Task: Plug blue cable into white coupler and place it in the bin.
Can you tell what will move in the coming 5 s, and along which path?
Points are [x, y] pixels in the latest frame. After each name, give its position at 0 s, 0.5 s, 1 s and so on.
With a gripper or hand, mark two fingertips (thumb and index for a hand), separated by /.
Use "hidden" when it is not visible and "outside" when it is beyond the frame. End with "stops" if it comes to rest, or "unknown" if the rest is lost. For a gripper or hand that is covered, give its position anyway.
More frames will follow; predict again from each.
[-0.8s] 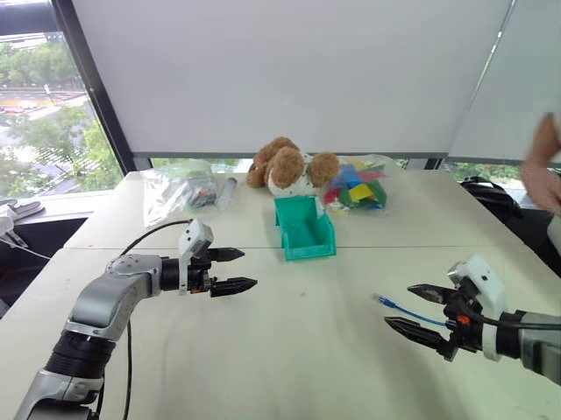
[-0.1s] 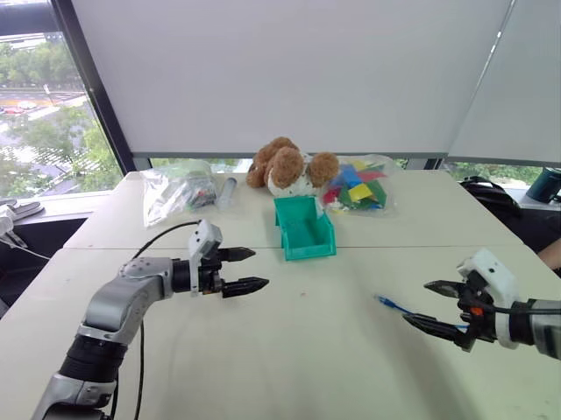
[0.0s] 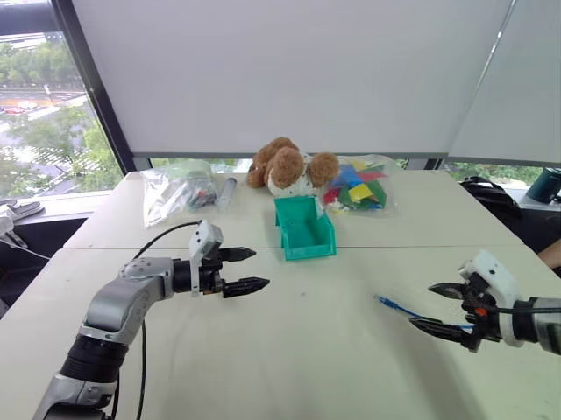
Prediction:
blue cable: [431, 320] [431, 320] [427, 324] [367, 326] [344, 327] [347, 327] [353, 305] [361, 268] [362, 262] [363, 252] [348, 240]
left gripper: [257, 253]/[270, 281] [257, 255]/[271, 284] [255, 256]/[270, 285] [267, 271]/[278, 307] [280, 288]/[285, 325] [293, 307]/[294, 341] [300, 303]/[301, 320] [304, 281]/[305, 290] [304, 281]/[305, 290] [291, 277]/[295, 288] [228, 255]/[245, 277]
right gripper: [428, 288]/[408, 319] [417, 301]/[404, 327] [408, 312]/[407, 317] [346, 321]/[345, 325] [332, 316]/[330, 333] [350, 301]/[346, 339] [342, 294]/[337, 319] [321, 287]/[317, 287] [309, 279]/[307, 282] [304, 276]/[301, 279] [291, 268]/[290, 272]
human hand: outside outside outside outside outside outside outside outside [553, 271]/[542, 275] [551, 270]/[541, 273] [537, 258]/[526, 256]

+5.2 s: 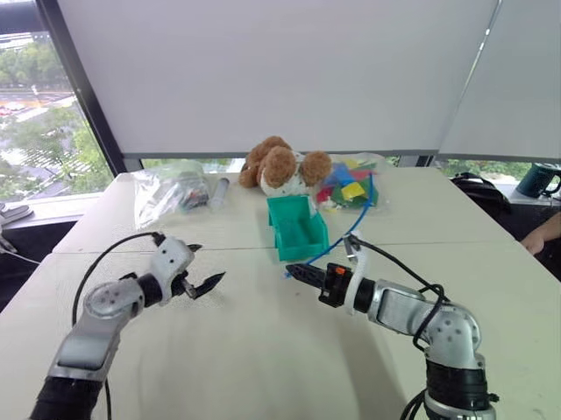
blue cable: [342, 234] [343, 230] [345, 228] [324, 240] [302, 252] [294, 260] [284, 271] [274, 279] [268, 282] [279, 246] [300, 185]
white coupler: hidden hidden [213, 283] [243, 298] [273, 313] [285, 319] [285, 320] [281, 324] [283, 328] [287, 297] [292, 244]
left gripper: [202, 246]/[225, 272] [208, 265]/[225, 280] [224, 278]/[230, 283] [259, 295]/[263, 303] [295, 312]/[297, 323] [309, 319]/[310, 331] [309, 320]/[310, 332] [305, 323]/[306, 335] [299, 316]/[302, 346] [279, 303]/[285, 340] [254, 290]/[267, 323]
right gripper: [287, 265]/[286, 269] [288, 263]/[287, 266] [290, 262]/[290, 265] [286, 281]/[287, 285] [282, 300]/[283, 305] [283, 307]/[284, 312] [283, 311]/[285, 316] [279, 314]/[281, 320] [276, 316]/[278, 322] [280, 284]/[282, 289] [290, 230]/[291, 234]
human hand: [531, 253]/[521, 249] [544, 261]/[533, 260] [550, 267]/[536, 265] [552, 268]/[540, 267] [554, 269]/[543, 270] [555, 270]/[544, 270] [555, 270]/[544, 270] [546, 272]/[535, 270] [537, 271]/[526, 268] [536, 268]/[526, 265] [541, 265]/[530, 262]

